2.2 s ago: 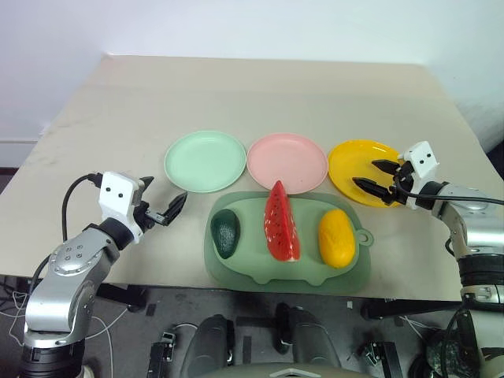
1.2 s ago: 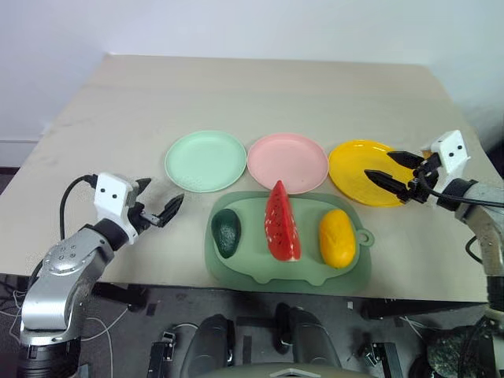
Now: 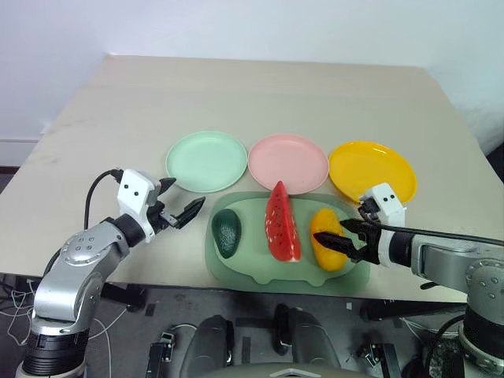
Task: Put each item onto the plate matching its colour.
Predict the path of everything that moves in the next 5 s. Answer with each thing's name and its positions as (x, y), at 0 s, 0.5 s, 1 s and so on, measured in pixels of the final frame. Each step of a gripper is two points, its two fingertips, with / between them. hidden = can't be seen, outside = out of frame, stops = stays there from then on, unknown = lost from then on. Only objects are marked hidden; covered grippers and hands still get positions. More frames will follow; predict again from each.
yellow mango: (328, 239) (337, 220) (364, 187) (376, 172) stops
red watermelon slice: (281, 224) (281, 224) (281, 224) (281, 224) (281, 224) (287, 225) (294, 211) (291, 162) (290, 158) stops
left gripper: (176, 179)/(206, 197) (171, 180)/(201, 197) (171, 176)/(201, 194) (171, 175)/(200, 194) (172, 175)/(202, 194) (172, 175)/(202, 193) (169, 175)/(200, 193) (169, 174)/(200, 192) (177, 176)/(209, 194) (193, 190)/(223, 211) (202, 210)/(228, 233)
right gripper: (339, 222)/(313, 235) (342, 206)/(321, 215) (365, 172)/(344, 182) (358, 141)/(334, 156) (311, 164)/(287, 183) (293, 198)/(274, 217) (300, 199)/(285, 217) (297, 153)/(283, 168) (307, 130)/(290, 153) (316, 124)/(296, 160) (294, 169)/(282, 206)

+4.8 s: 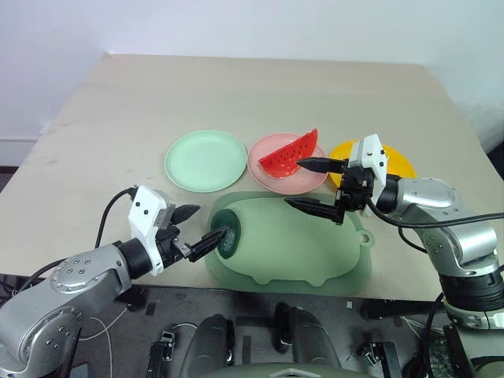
dark green avocado: (225, 232) (225, 232) (226, 225) (255, 198) stops
left gripper: (200, 206)/(228, 231) (206, 217)/(229, 237) (213, 224)/(235, 237) (220, 224)/(224, 226) (212, 211)/(225, 218) (206, 186)/(220, 218) (236, 183)/(234, 217) (248, 179)/(243, 213) (257, 178)/(252, 210) (262, 187)/(254, 218) (259, 187)/(254, 213)
right gripper: (296, 162)/(283, 198) (290, 179)/(280, 217) (286, 186)/(276, 223) (286, 187)/(276, 224) (287, 190)/(276, 226) (281, 189)/(270, 224) (287, 197)/(273, 229) stops

